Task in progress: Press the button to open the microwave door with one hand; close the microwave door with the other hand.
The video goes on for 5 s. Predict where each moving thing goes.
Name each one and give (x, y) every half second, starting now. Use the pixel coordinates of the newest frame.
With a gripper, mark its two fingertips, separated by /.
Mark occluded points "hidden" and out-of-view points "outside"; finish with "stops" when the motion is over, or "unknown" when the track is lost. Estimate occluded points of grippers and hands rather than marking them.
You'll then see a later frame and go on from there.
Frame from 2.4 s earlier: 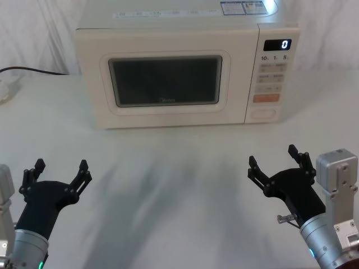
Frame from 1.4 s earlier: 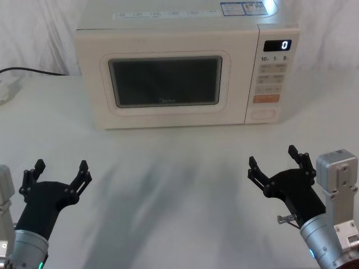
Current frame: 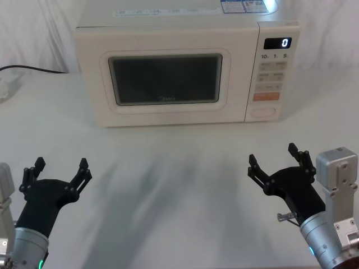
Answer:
robot's right gripper: (252, 156)/(290, 147) (252, 156)/(290, 147) (257, 154)/(284, 148) (266, 153)/(276, 151) (271, 154)/(273, 153) (273, 149)/(274, 149) (274, 133)/(275, 133) (272, 120)/(273, 120) (271, 112)/(272, 112) stops

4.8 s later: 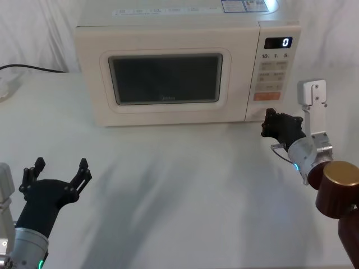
cream microwave door with window: (168, 78) (168, 78) (168, 78) (167, 78) (166, 77) (164, 76) (163, 76) (153, 95) (143, 114) (135, 129) (135, 129)
robot's right gripper: (268, 111)/(269, 111) (268, 111)/(269, 111) (267, 111)/(268, 111) (266, 111)/(267, 110) (263, 109)/(264, 109) (260, 109)/(261, 109) (258, 109)/(259, 108) (258, 109)/(259, 109) (268, 111)/(269, 110) (272, 116)/(273, 116) (280, 124)/(281, 124)

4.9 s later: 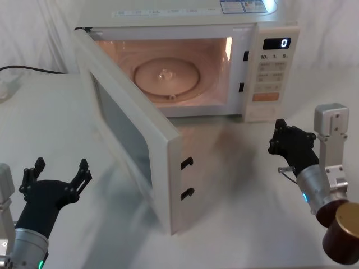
cream microwave door with window: (135, 129) (135, 129) (135, 129) (135, 129) (135, 129) (135, 129) (135, 129) (135, 129) (135, 129) (135, 129) (146, 122)
robot's left gripper: (46, 164)/(86, 165) (46, 164)/(86, 165) (46, 164)/(86, 165) (46, 164)/(86, 165) (48, 164)/(83, 165) (57, 164)/(74, 165) (64, 167)/(65, 167) (70, 154)/(72, 154) (85, 131)/(86, 131) (99, 110)/(100, 110) (119, 95)/(120, 95)
robot's right gripper: (278, 121)/(279, 121) (285, 129)/(286, 129) (289, 129)/(291, 129) stops

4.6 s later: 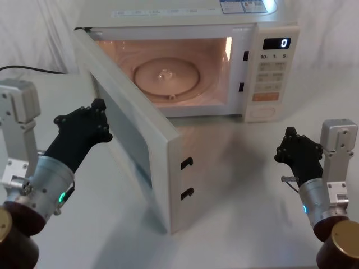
cream microwave door with window: (135, 129) (149, 120) (163, 106) (169, 95) (170, 88) (170, 83) (169, 81) (169, 79) stops
robot's left gripper: (102, 106)/(103, 106) (124, 93)/(125, 93) (146, 81)/(147, 81) (163, 72)/(164, 72) (172, 70)/(173, 70) (182, 67)/(183, 67) (189, 57)/(190, 57) (190, 51)/(191, 51) (190, 46)/(191, 46) (190, 44)/(191, 44) (191, 43)/(192, 43)

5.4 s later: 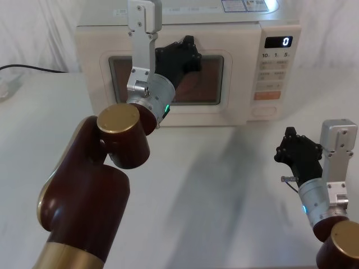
robot's left gripper: (192, 44)/(193, 44) (191, 43)/(192, 43) (190, 43)/(191, 43) (190, 43)/(191, 43) (189, 42)/(190, 42) (189, 45)/(190, 45) (165, 65)/(166, 65) (132, 84)/(133, 84) (102, 122)/(103, 122) (92, 139)/(93, 139) (92, 140)/(93, 140)

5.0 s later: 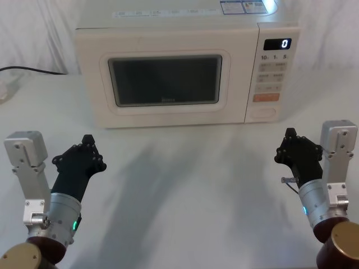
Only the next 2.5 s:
robot's left gripper: (92, 140)/(93, 140) (92, 140)/(93, 140) (92, 140)/(93, 140) (92, 140)/(93, 140) (88, 139)/(99, 138) (80, 138)/(108, 137)
robot's right gripper: (289, 129)/(290, 129) (289, 129)/(290, 129) (282, 128)/(296, 127) (274, 128)/(304, 127) (271, 128)/(307, 127) (271, 128)/(307, 127)

